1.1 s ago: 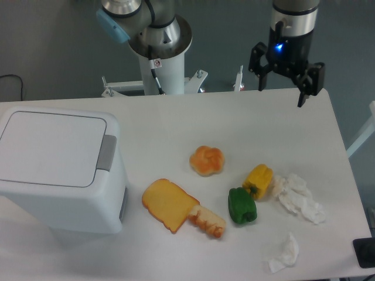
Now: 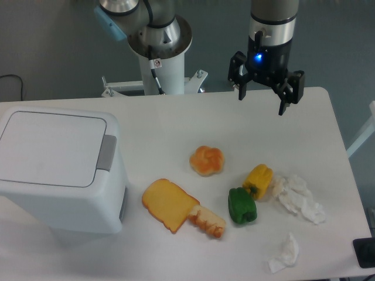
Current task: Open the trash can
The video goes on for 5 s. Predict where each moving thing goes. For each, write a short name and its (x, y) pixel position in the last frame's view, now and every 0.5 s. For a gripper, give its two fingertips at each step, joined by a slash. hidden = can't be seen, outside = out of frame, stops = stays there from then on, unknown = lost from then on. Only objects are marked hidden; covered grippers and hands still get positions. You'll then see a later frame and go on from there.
gripper: (280, 112)/(243, 98) (280, 113)/(243, 100) (266, 120)/(227, 107) (252, 126)/(210, 117) (228, 139)/(184, 133) (206, 151)/(161, 147) (182, 156)/(137, 152) (163, 159)/(119, 154) (158, 161)/(114, 156) stops

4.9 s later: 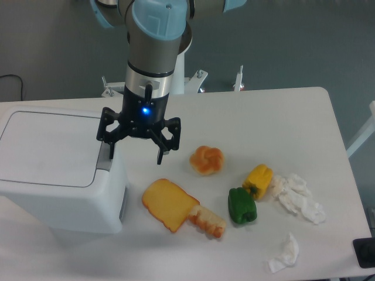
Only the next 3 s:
white trash can lid: (50, 149) (50, 149) (50, 149) (50, 149) (15, 125) (4, 125) (4, 126)
gripper: (157, 161)/(114, 156) (157, 161)/(114, 156) (157, 161)/(114, 156) (158, 161)/(114, 156) (158, 162)/(115, 157) (158, 160)/(114, 155) (178, 162)/(135, 153)

